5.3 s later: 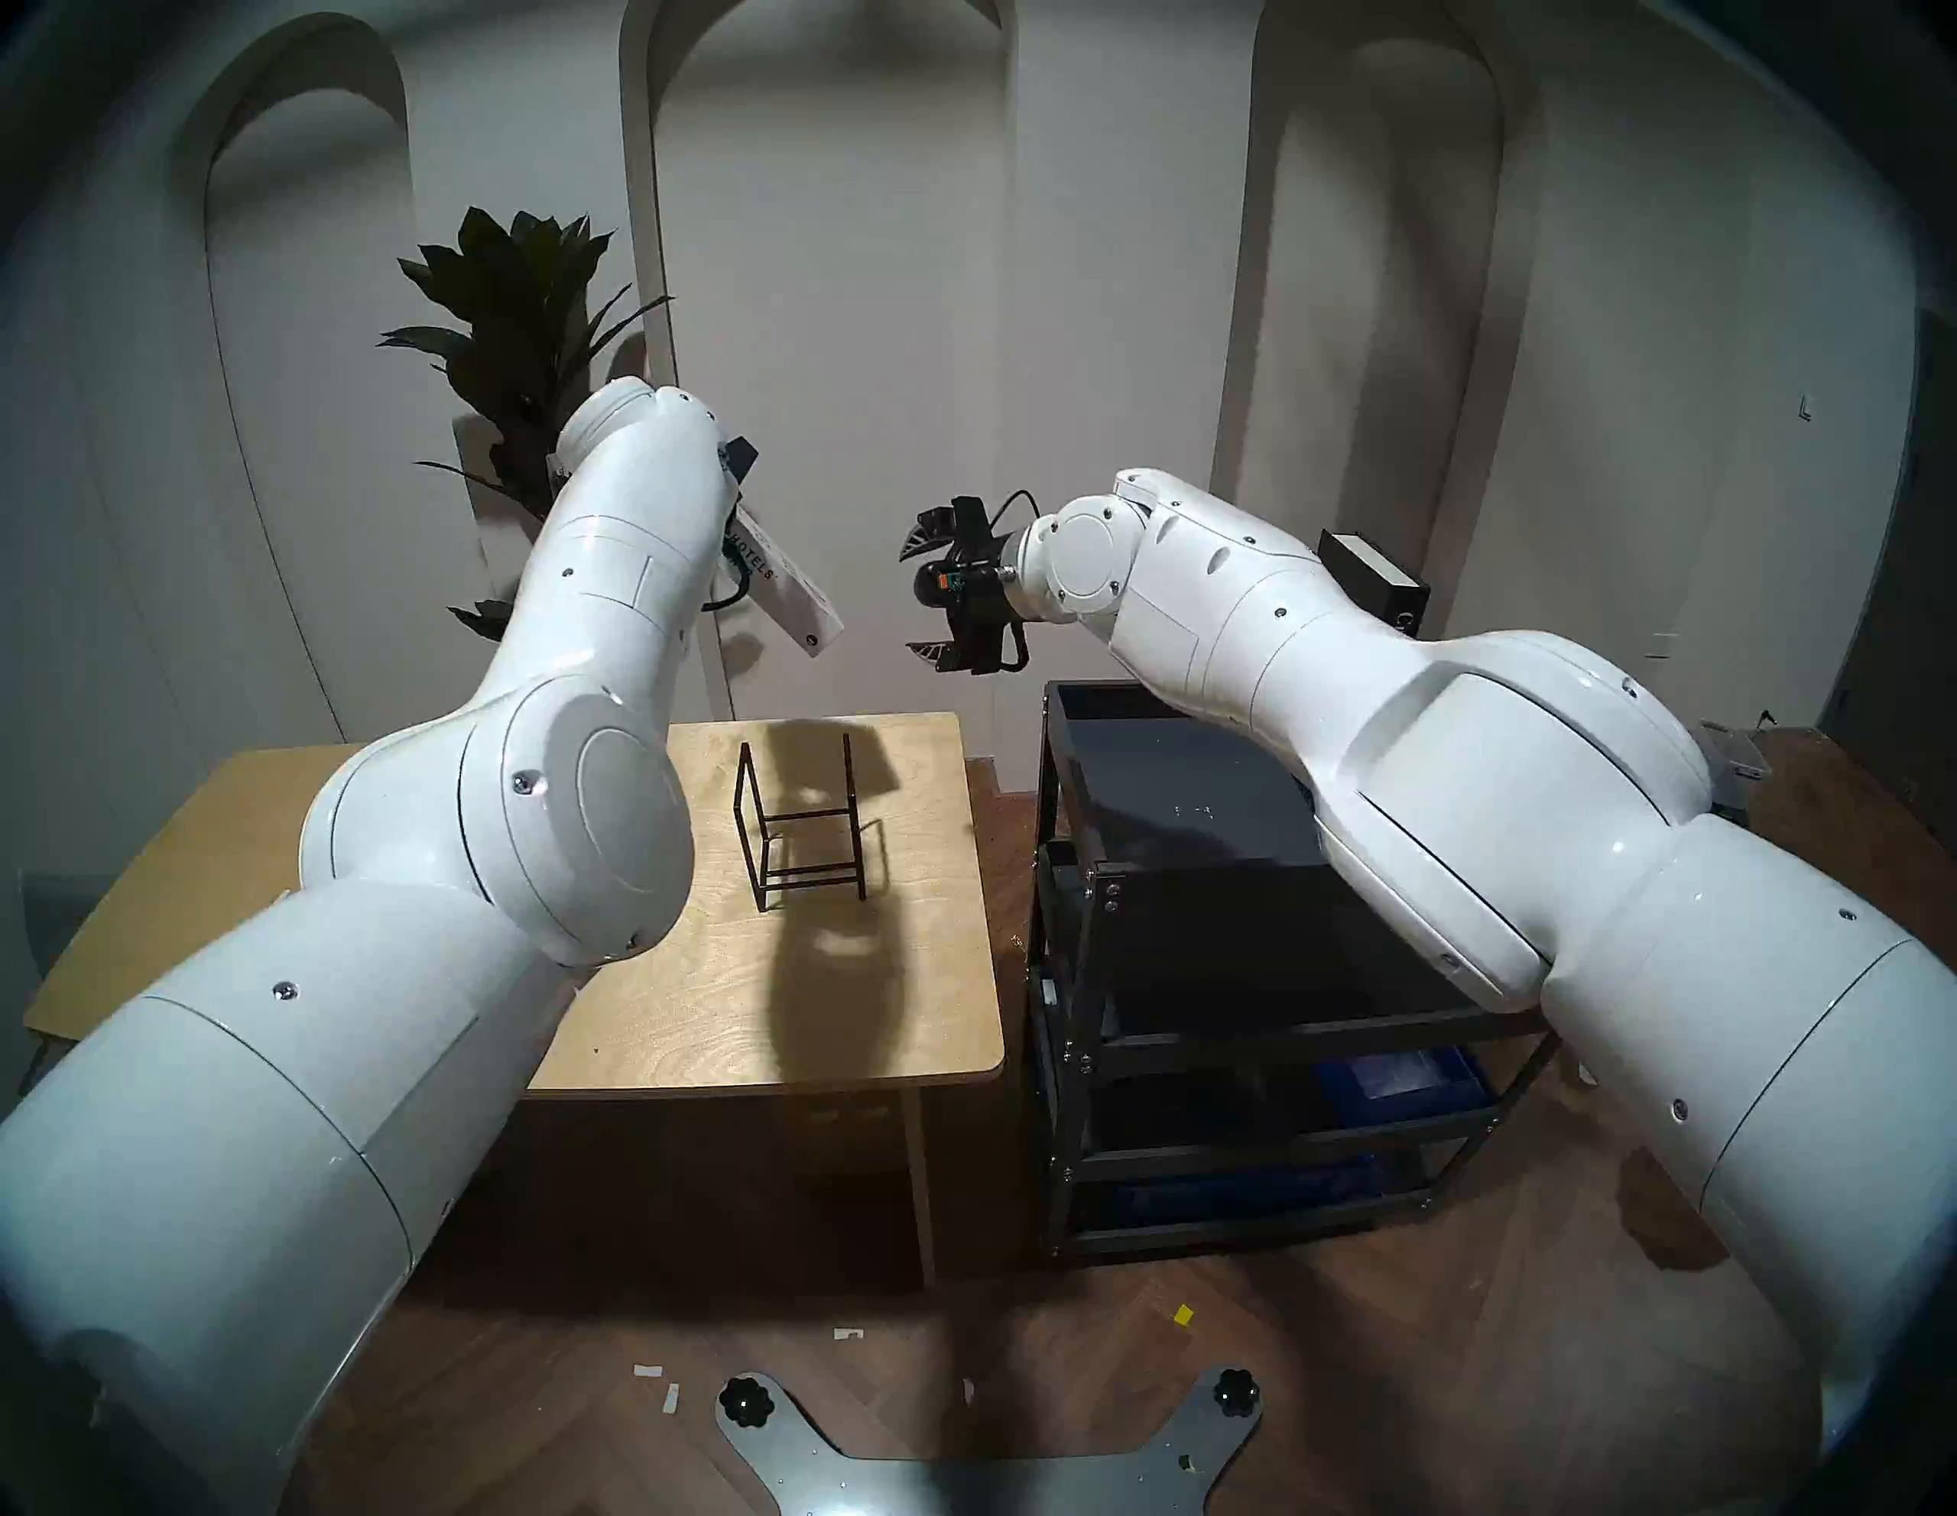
white book: (758, 553) (777, 570) (787, 578) (782, 572) (777, 567) (770, 564) (765, 562) (766, 562) (768, 562) (778, 566) (795, 568)
robot's left gripper: (683, 532)/(705, 509) (728, 571)/(747, 545) (694, 565)/(710, 537) (700, 554)/(716, 526) (703, 550)/(719, 522) (698, 547)/(714, 519) (702, 538)/(718, 510) (703, 543)/(719, 515) (707, 547)/(724, 519) (717, 546)/(735, 518) (737, 550)/(755, 524)
robot's right gripper: (887, 557)/(897, 640) (881, 527)/(883, 613) (881, 520)/(877, 606) (870, 512)/(862, 599) (862, 507)/(851, 594) (857, 508)/(843, 593) (855, 515)/(840, 599) (859, 519)/(843, 602) (869, 526)/(851, 607) (874, 539)/(856, 620) (873, 553)/(856, 633)

